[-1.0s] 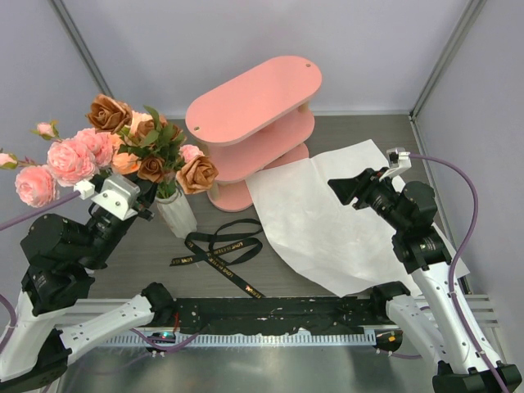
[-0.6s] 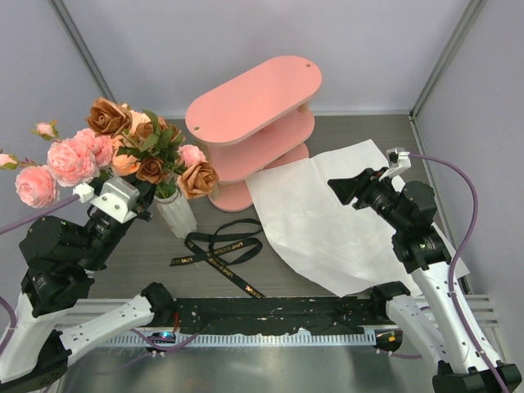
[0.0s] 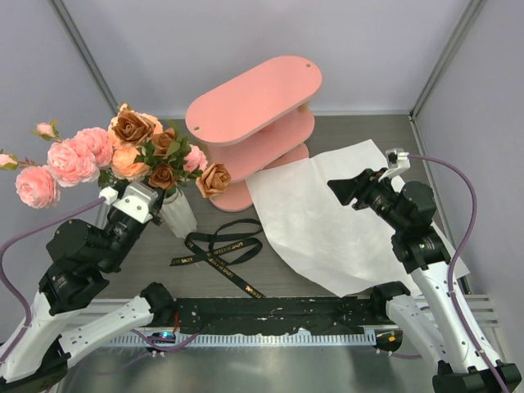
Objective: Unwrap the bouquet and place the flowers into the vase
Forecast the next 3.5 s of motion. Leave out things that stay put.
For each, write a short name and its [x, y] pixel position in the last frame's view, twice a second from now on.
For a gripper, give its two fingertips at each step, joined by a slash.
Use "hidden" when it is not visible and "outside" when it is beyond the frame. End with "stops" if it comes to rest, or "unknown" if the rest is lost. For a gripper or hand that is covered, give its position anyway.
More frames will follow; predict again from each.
brown rose bunch: [164, 163] [151, 168] [147, 174] [145, 178] [145, 179] [147, 183] [153, 193] [153, 193]
robot's left gripper: [171, 170]/[173, 170] [161, 175]/[162, 176] [158, 184]/[159, 184] [156, 188]/[157, 188] [135, 186]/[167, 190] [126, 189]/[162, 195] [131, 201]/[167, 208] [106, 210]/[139, 216]

